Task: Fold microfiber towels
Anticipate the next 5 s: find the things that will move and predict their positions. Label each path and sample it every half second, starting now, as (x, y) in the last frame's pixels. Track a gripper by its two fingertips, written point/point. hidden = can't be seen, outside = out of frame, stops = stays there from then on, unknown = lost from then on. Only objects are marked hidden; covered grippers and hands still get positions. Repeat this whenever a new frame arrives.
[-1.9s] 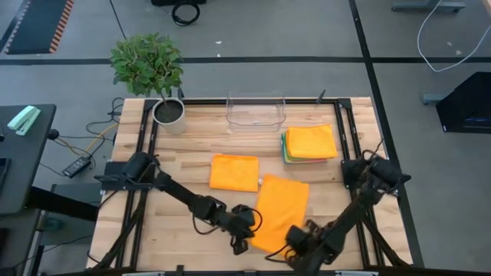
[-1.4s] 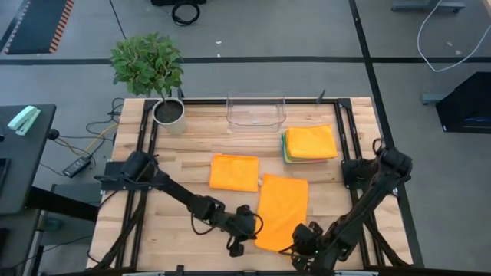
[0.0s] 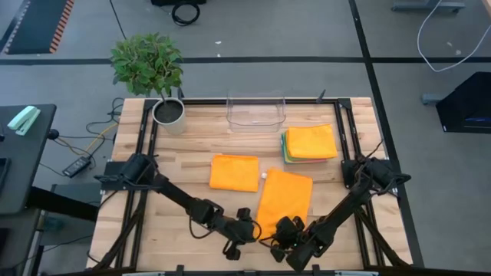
robot's left gripper: (255, 241)/(255, 241) (258, 234)/(258, 236) (265, 226)/(262, 237) (264, 225)/(262, 236) (261, 215)/(260, 224) (252, 211)/(252, 214) (248, 228)/(249, 231) (247, 217)/(252, 223) (259, 221)/(265, 227) (258, 222)/(266, 230) (260, 238)/(265, 247)

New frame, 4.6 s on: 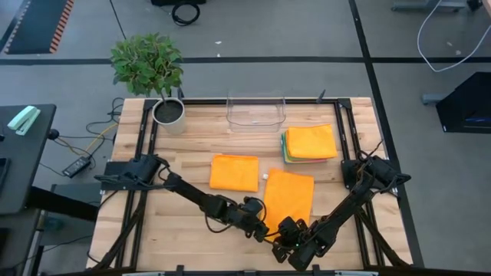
orange towel with white tag: (286, 206) (286, 206) (286, 206) (286, 207) (287, 208) (286, 209) (286, 209) (284, 212) (284, 212) (284, 212) (283, 227)
robot's left gripper: (259, 223)/(267, 231) (259, 240)/(264, 249) (257, 237)/(262, 244) (259, 220)/(265, 228) (265, 229)/(270, 237) (263, 236)/(267, 242) (264, 240)/(264, 240) (256, 241)/(256, 241) (256, 241)/(256, 241) (256, 240)/(256, 240) (261, 259)/(262, 259)
robot's right gripper: (277, 239)/(277, 239) (276, 239)/(276, 239) (277, 239)/(277, 239) (277, 239)/(277, 239) (276, 239)/(276, 239) (276, 239)/(276, 239) (276, 239)/(276, 239) (289, 258)/(289, 257) (298, 262)/(295, 250) (299, 257)/(297, 248) (300, 267)/(300, 266)

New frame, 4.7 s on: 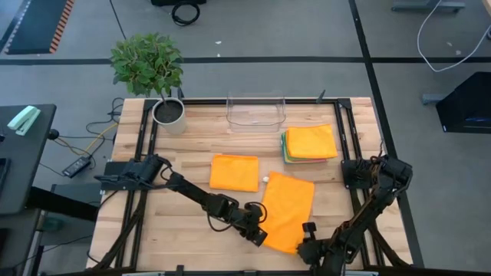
orange towel with white tag: (285, 212) (281, 237) (282, 232) (279, 228) (278, 226) stops
robot's left gripper: (256, 239)/(256, 239) (261, 274)/(261, 274) (281, 246)/(281, 246) (269, 232)/(270, 232) (262, 220)/(263, 220) (263, 217)/(266, 216) (246, 210)/(257, 213) (259, 216)/(262, 220) (261, 212)/(261, 213) stops
robot's right gripper: (299, 253)/(298, 250) (303, 271)/(303, 270) (307, 227)/(307, 226) (295, 212)/(295, 211) (295, 214)/(296, 212) (298, 217)/(299, 213) (298, 217)/(299, 213) (290, 210)/(290, 210) (294, 207)/(294, 207) (298, 215)/(304, 211) (297, 224)/(302, 221)

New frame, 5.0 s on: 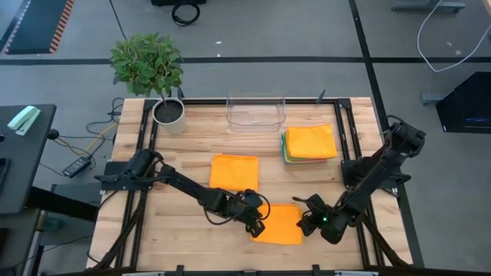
orange towel with white tag: (276, 224) (276, 224) (277, 224) (278, 226) (280, 228) (281, 227) (282, 225) (282, 225) (282, 224) (280, 222) (266, 206)
robot's left gripper: (262, 215)/(262, 216) (262, 215)/(262, 216) (262, 215)/(262, 216) (262, 215)/(262, 216) (262, 215)/(262, 215) (264, 209)/(264, 209) (267, 197)/(268, 198) (254, 209)/(260, 215) (256, 205)/(266, 213) (261, 206)/(266, 211) (259, 201)/(259, 201)
robot's right gripper: (297, 224)/(302, 221) (296, 229)/(301, 227) (299, 232)/(299, 232) (301, 236)/(301, 236) (305, 238)/(309, 236) (296, 219)/(297, 219) (302, 213)/(302, 213) (306, 224)/(311, 222) (299, 219)/(310, 217) (298, 212)/(300, 211) (288, 204)/(288, 204)

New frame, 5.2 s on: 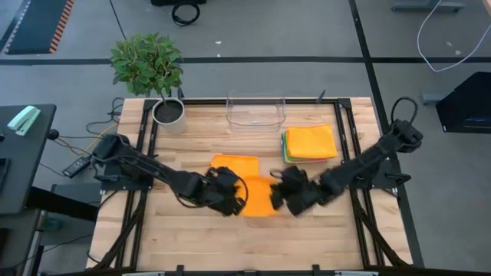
orange towel with white tag: (257, 196) (239, 169) (235, 169) stops
robot's left gripper: (241, 187)/(241, 187) (220, 164)/(221, 164) (215, 159)/(217, 160) (209, 151)/(216, 158) (211, 172)/(218, 175) (210, 176)/(217, 179) (205, 175)/(212, 178) (212, 174)/(218, 177) (215, 178)/(221, 180) stops
robot's right gripper: (273, 187)/(273, 187) (254, 161)/(254, 161) (251, 164)/(252, 163) (254, 156)/(258, 155) (257, 177)/(266, 172) (253, 179)/(262, 174) (254, 181)/(262, 176) (254, 181)/(262, 176) (255, 182)/(264, 177) (256, 182)/(262, 179) (256, 180)/(257, 180)

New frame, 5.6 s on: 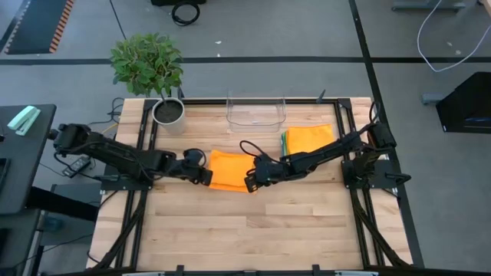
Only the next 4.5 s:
orange towel with white tag: (232, 169) (234, 172) (234, 172) (234, 172) (234, 172) (245, 169) (284, 148) (299, 142) (311, 138) (311, 141)
folded orange towel: (234, 172) (234, 172) (234, 172) (234, 173) (234, 174) (245, 171) (284, 149) (299, 144) (311, 140) (311, 142)
robot's left gripper: (212, 175)/(212, 175) (211, 180)/(212, 181) (205, 176)/(212, 178) (205, 166)/(216, 170) (214, 169)/(222, 171) (230, 170)/(230, 170) (272, 146)/(273, 146) (299, 140)/(300, 140) (296, 136)/(296, 136) (291, 139)/(295, 140)
robot's right gripper: (250, 181)/(250, 181) (254, 186)/(255, 186) (251, 181)/(257, 179) (249, 174)/(260, 172) (244, 175)/(251, 173) (252, 169)/(253, 169) (293, 146)/(294, 146) (320, 134)/(320, 134) (324, 131)/(324, 131) (324, 137)/(324, 137)

